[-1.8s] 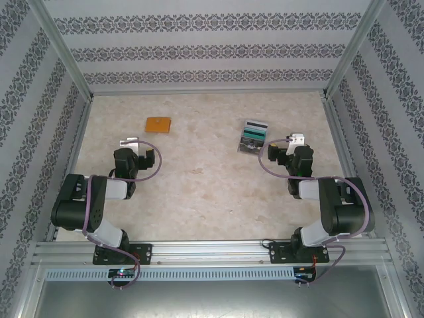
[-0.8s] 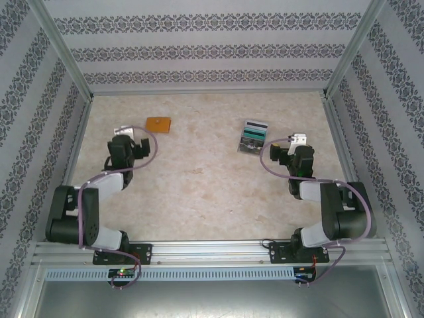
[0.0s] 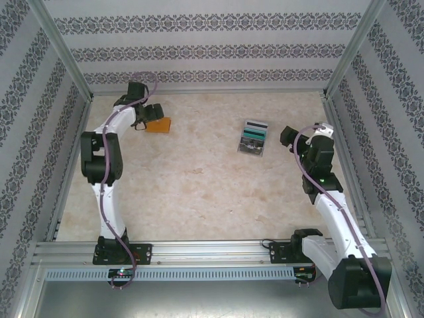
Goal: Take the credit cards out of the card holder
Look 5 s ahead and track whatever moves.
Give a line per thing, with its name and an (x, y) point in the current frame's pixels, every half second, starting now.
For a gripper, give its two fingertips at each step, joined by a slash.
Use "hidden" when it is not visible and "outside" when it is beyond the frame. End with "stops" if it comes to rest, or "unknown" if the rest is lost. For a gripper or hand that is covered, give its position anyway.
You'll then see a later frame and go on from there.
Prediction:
orange card holder: (158, 125) (156, 126) (139, 148) (145, 154) (151, 160) (157, 164) (164, 160) (166, 161) (172, 164) (178, 167) (182, 169)
robot's left gripper: (130, 118)/(149, 113) (146, 112)/(163, 107) (148, 132)/(163, 126) (122, 133)/(139, 126) (115, 150)/(132, 141) (149, 169)/(167, 161) (161, 146)/(181, 140) (150, 146)/(168, 140) (159, 168)/(177, 160) (156, 164)/(174, 159) (162, 161)/(172, 160)
robot's right gripper: (290, 126)/(311, 136) (279, 135)/(302, 143) (272, 135)/(293, 142) (260, 135)/(281, 140) (261, 134)/(282, 139) (251, 138)/(272, 142) (241, 141)/(262, 142) (230, 150)/(252, 150) (220, 149)/(244, 149) (235, 145)/(258, 144) (235, 148)/(258, 148)

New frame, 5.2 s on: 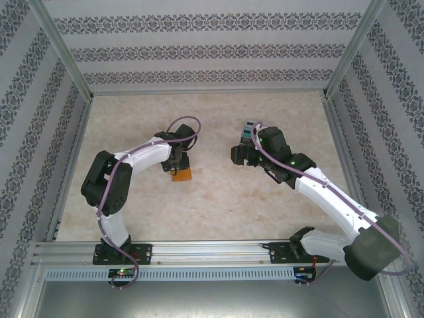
orange card holder: (182, 169) (181, 168) (183, 168) (191, 173) (193, 175) (194, 177) (198, 177) stops
robot's left gripper: (164, 162)/(173, 161) (167, 163)/(173, 162) (171, 161)/(171, 161) (178, 167)/(178, 167) (182, 169)/(182, 169) (179, 168)/(179, 168) (176, 169)/(176, 169) (180, 166)/(180, 166) (181, 161)/(181, 161) (169, 168)/(170, 168) (158, 168)/(175, 164)
robot's right gripper: (234, 149)/(257, 149) (232, 149)/(254, 149) (228, 151)/(245, 150) (209, 161)/(216, 161) (193, 165)/(201, 168) (195, 164)/(195, 165) (197, 164)/(205, 166) (196, 168)/(206, 171) (199, 170)/(203, 171) (205, 173)/(205, 173) (208, 174)/(208, 174)

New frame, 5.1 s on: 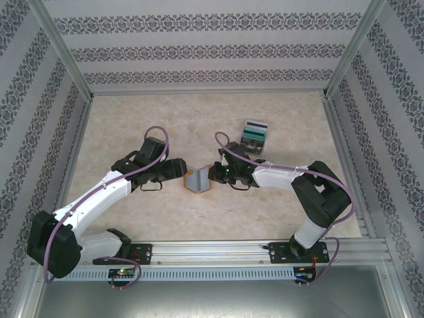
robot's left gripper: (159, 168)/(175, 163) (164, 167)/(178, 162) (174, 176)/(182, 173) (174, 177)/(182, 174) (169, 174)/(177, 171) (163, 175)/(172, 172) (176, 174)/(183, 172) stops
robot's right gripper: (208, 174)/(208, 174) (203, 165)/(203, 165) (200, 168)/(204, 169) (201, 169)/(201, 169) (202, 169)/(202, 169) (204, 168)/(204, 168) (208, 168)/(210, 169) (209, 160)/(216, 162) (195, 158)/(199, 158) (189, 163)/(195, 164) (204, 174)/(211, 175)

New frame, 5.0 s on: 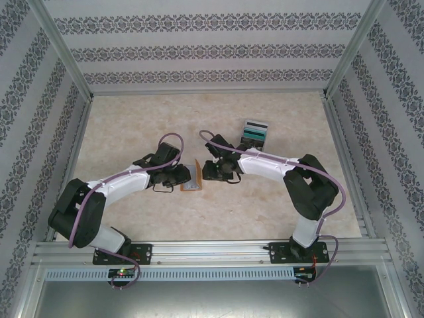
orange card holder: (191, 177) (196, 177) (201, 177) (199, 176) (198, 177) (198, 177) (200, 177) (202, 176) stops
white credit card: (191, 178) (192, 178) (193, 178) (193, 178) (193, 178) (194, 178) (194, 177) (195, 177) (196, 177) (202, 176) (211, 175)
robot's left gripper: (177, 174)/(181, 172) (195, 170)/(201, 169) (200, 174)/(206, 173) (193, 166)/(199, 165) (177, 173)/(181, 172) (175, 178)/(178, 177) (177, 179)/(179, 178) stops
robot's right gripper: (205, 175)/(211, 175) (216, 172)/(222, 173) (221, 166)/(228, 168) (208, 162)/(214, 163) (197, 159)/(202, 160) (194, 168)/(198, 169) (196, 173)/(200, 174) (199, 173)/(203, 174) (200, 173)/(200, 173) (206, 173)/(206, 173) (213, 173)/(213, 173)

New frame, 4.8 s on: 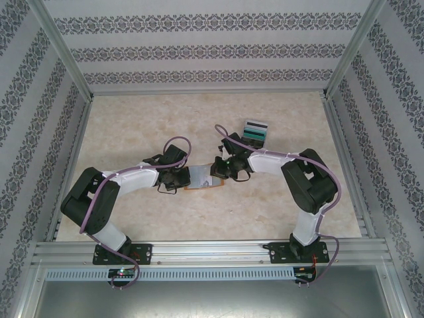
white credit card: (210, 175) (212, 176) (213, 174) (214, 174) (218, 173) (223, 158) (236, 142) hidden hidden hidden hidden
robot's left gripper: (179, 177)/(179, 177) (179, 177)/(179, 177) (179, 177)/(179, 177) (179, 177)/(179, 177) (179, 177)/(179, 177) (170, 172)/(177, 170) (156, 156)/(179, 151) (157, 158)/(180, 155) (154, 154)/(178, 150) stops
robot's right gripper: (211, 173)/(211, 173) (212, 173)/(213, 173) (214, 171)/(214, 171) (218, 172)/(218, 172) (223, 169)/(224, 170) (226, 153)/(226, 153) (241, 137)/(241, 137) (247, 126)/(248, 126) (248, 122)/(248, 122) (253, 121)/(254, 121) (256, 125)/(256, 125)

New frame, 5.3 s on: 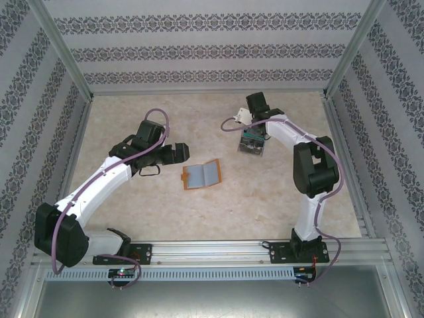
robot's left gripper: (153, 152)/(177, 148) (152, 152)/(176, 148) (154, 156)/(177, 152) (155, 165)/(177, 160) (155, 170)/(176, 161) (166, 172)/(184, 166) (176, 178)/(188, 174) (179, 177)/(190, 174) (183, 175)/(193, 173) (189, 173)/(200, 170) (190, 174)/(200, 171)
robot's right gripper: (258, 124)/(259, 122) (262, 116)/(264, 114) (258, 110)/(259, 110) (228, 144)/(229, 144) (227, 151)/(228, 151) (222, 156)/(222, 156) (218, 167)/(219, 167) (219, 172)/(219, 172) (219, 172)/(219, 172) (218, 172)/(219, 172) (221, 168)/(222, 168)

